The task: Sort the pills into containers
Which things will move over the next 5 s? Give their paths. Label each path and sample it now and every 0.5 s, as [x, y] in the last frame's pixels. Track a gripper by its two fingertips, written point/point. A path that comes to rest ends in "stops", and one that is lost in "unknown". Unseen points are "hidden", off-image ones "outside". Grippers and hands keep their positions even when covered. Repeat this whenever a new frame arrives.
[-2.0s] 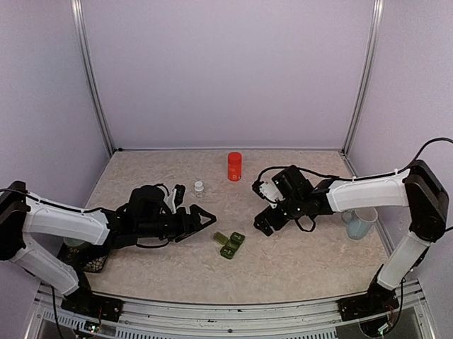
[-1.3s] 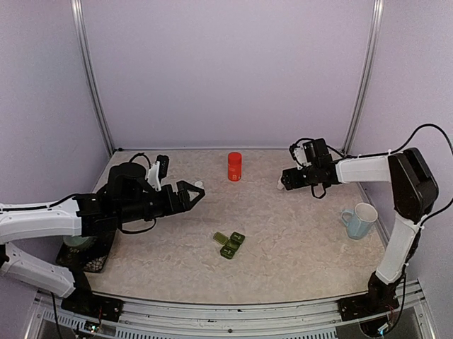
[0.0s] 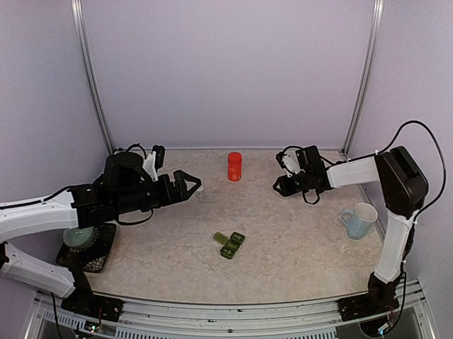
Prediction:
small white pill bottle: [279, 186] [272, 210] hidden [272, 232] hidden hidden hidden hidden hidden hidden hidden
robot's left gripper: [177, 190]/[199, 182] [191, 194]/[214, 189] [197, 200]/[221, 197] [202, 197]/[228, 195] [240, 213]/[267, 223] [263, 216]/[284, 227] [263, 225]/[279, 235] [266, 226]/[277, 233] [268, 225]/[277, 230] [269, 225]/[275, 228] [265, 201]/[272, 203]
robot's right gripper: [274, 188]/[280, 185] [266, 220]/[271, 215] [265, 236]/[272, 228] [266, 238]/[283, 222] [290, 217]/[312, 211] [310, 207]/[334, 208] [311, 211]/[336, 213] [312, 212]/[336, 214] [312, 213]/[336, 215] [309, 216]/[333, 216] [295, 225]/[312, 214]

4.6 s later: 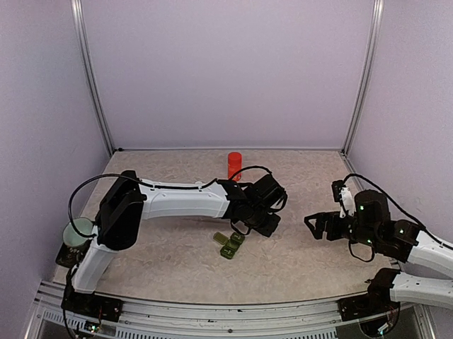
small white pill bottle: hidden hidden [273, 208] [273, 209] [274, 208] [276, 205] [275, 204] [276, 205] [276, 207] [274, 215] [277, 220]
small white bottle cap: hidden hidden [268, 201] [268, 202] [269, 201] [270, 198] [270, 198] [270, 198] [270, 200] [270, 209] [273, 213]
robot's left gripper: [266, 224]/[272, 228] [266, 197]/[272, 200] [267, 200]/[273, 202] [269, 201]/[274, 203] [268, 199]/[273, 200] [270, 197]/[275, 198] [270, 198]/[275, 198] [270, 198]/[275, 199] [269, 198]/[276, 199] [250, 191]/[257, 206] [263, 212]/[261, 233]
robot's right gripper: [306, 219]/[328, 216] [292, 224]/[307, 210] [284, 219]/[293, 201] [275, 221]/[283, 203] [276, 217]/[283, 199] [275, 213]/[280, 201] [275, 212]/[277, 205] [273, 214]/[277, 203] [274, 212]/[276, 205] [273, 224]/[273, 218] [279, 231]/[275, 226]

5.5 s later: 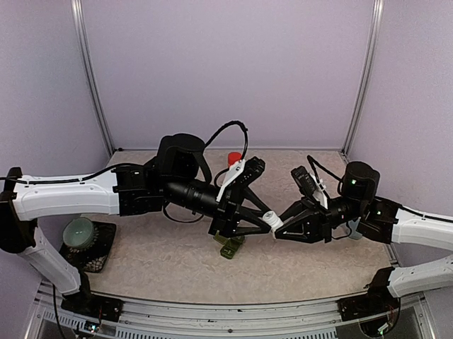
small white pill bottle: [274, 223] [274, 227] [273, 213] [281, 200] [275, 206] [272, 205] [274, 204] [276, 201] [279, 198] [276, 198] [284, 193]
small white bottle cap: [269, 217] [270, 220] [270, 206] [277, 193] [270, 199] [267, 200] [269, 198] [272, 195] [276, 192] [272, 191] [281, 187]
robot's left gripper: [270, 215]/[269, 230] [271, 219]/[270, 226] [267, 206]/[271, 210] [264, 196]/[279, 207] [270, 188]/[286, 202] [277, 192]/[289, 205] [276, 193]/[286, 203] [273, 194]/[280, 206] [271, 190]/[283, 199] [280, 189]/[290, 199] [275, 190]/[285, 203]
robot's right gripper: [276, 234]/[271, 229] [275, 237]/[271, 232] [272, 221]/[272, 215] [279, 208]/[282, 204] [273, 214]/[274, 209] [272, 215]/[273, 210] [275, 211]/[277, 206] [285, 200]/[288, 196] [279, 208]/[280, 204] [275, 206]/[276, 201] [283, 198]/[285, 195]

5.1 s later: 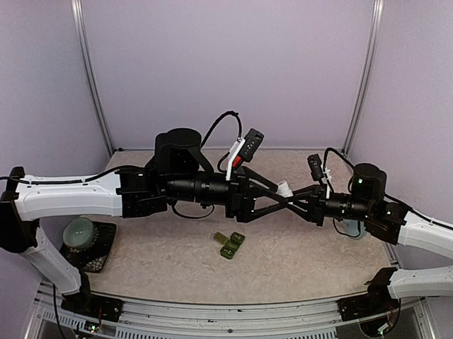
small white pill bottle: [285, 192] [286, 197] [286, 202] [287, 205] [287, 205] [286, 204] [286, 203] [287, 203] [287, 203] [278, 214] [269, 225]
robot's left gripper: [276, 188]/[285, 202] [273, 184]/[289, 199] [278, 189]/[288, 199] [280, 192]/[287, 200] [281, 191]/[285, 196] [281, 191]/[284, 195] [275, 179]/[279, 182] [235, 187]/[240, 189] [218, 211]/[224, 212] [216, 216]/[224, 218] [212, 214]/[226, 217]
robot's right gripper: [283, 201]/[285, 197] [284, 207]/[285, 203] [284, 212]/[284, 207] [284, 213]/[284, 208] [284, 213]/[284, 208] [284, 211]/[284, 206] [284, 210]/[285, 205] [285, 210]/[287, 205] [285, 210]/[287, 205] [277, 221]/[278, 216] [268, 232]/[269, 227]

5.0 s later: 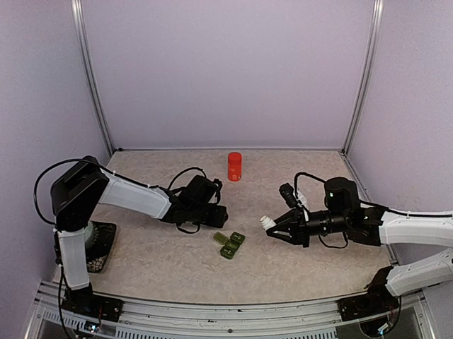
small white pill bottle: [269, 225] [260, 242] [246, 242] [242, 240] stops
robot's left gripper: [212, 214]/[226, 217] [204, 196]/[223, 198] [189, 198]/[214, 200] [180, 202]/[206, 204] [175, 203]/[201, 205] [174, 204]/[200, 206] [173, 206]/[199, 208] [173, 206]/[199, 208] [172, 207]/[198, 209] stops
robot's right gripper: [268, 232]/[269, 227] [258, 247]/[260, 243] [246, 247]/[248, 242] [243, 246]/[245, 241] [242, 246]/[244, 241] [242, 250]/[245, 245] stops

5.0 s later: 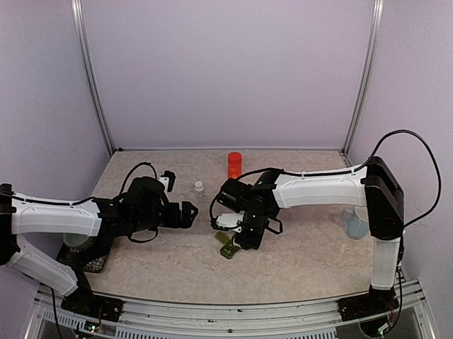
small white pill bottle: [240, 241] [240, 241] hidden hidden hidden hidden hidden [241, 241] [244, 241] [251, 238] [263, 227]
robot's left gripper: [171, 209]/[196, 210] [170, 209]/[196, 210] [170, 209]/[196, 210] [170, 208]/[196, 210] [169, 209]/[195, 209] [169, 210]/[194, 211] [169, 210]/[194, 210] [169, 210]/[194, 210] [168, 209]/[194, 209] [170, 206]/[195, 206] [182, 202]/[208, 202]
robot's right gripper: [245, 247]/[247, 242] [246, 247]/[248, 242] [244, 247]/[246, 240] [246, 248]/[248, 242] [247, 249]/[248, 242] [247, 247]/[248, 241] [247, 248]/[248, 242] [245, 246]/[247, 240] [246, 244]/[249, 238] [248, 242]/[252, 236] [264, 223]/[268, 218]

